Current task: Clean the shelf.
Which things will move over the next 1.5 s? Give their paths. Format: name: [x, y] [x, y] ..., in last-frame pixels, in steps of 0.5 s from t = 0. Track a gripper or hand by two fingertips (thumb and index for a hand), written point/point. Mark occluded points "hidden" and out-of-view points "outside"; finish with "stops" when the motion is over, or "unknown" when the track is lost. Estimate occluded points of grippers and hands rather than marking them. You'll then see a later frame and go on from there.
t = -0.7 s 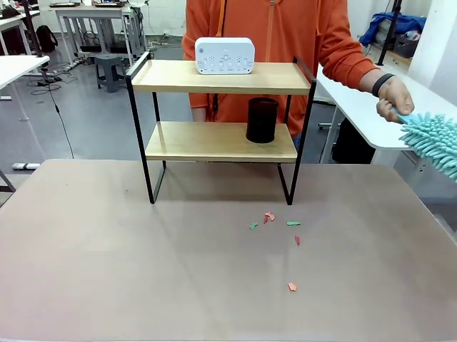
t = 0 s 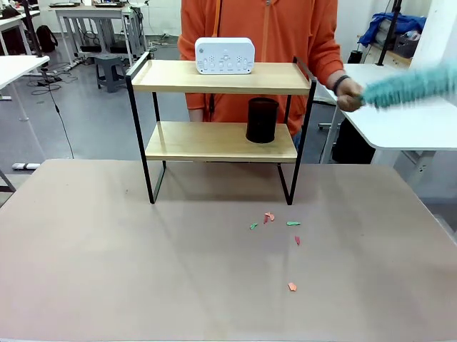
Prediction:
teal microfiber duster: [408, 87] [312, 31] [267, 32] [263, 31]
hand on the left: [204, 140]/[199, 151] [191, 141]/[187, 152] [181, 142]/[178, 153] [181, 143]/[178, 153]
hand on the right: [361, 95]/[355, 103] [299, 73]/[296, 80] [268, 71]/[264, 79] [265, 71]/[261, 79]
robot's left gripper: outside/[2, 94] [76, 87]/[86, 131] [88, 95]/[96, 137] [86, 93]/[95, 136]
robot's right gripper: outside [420, 144]/[440, 101] [392, 141]/[408, 98] [401, 141]/[419, 97]

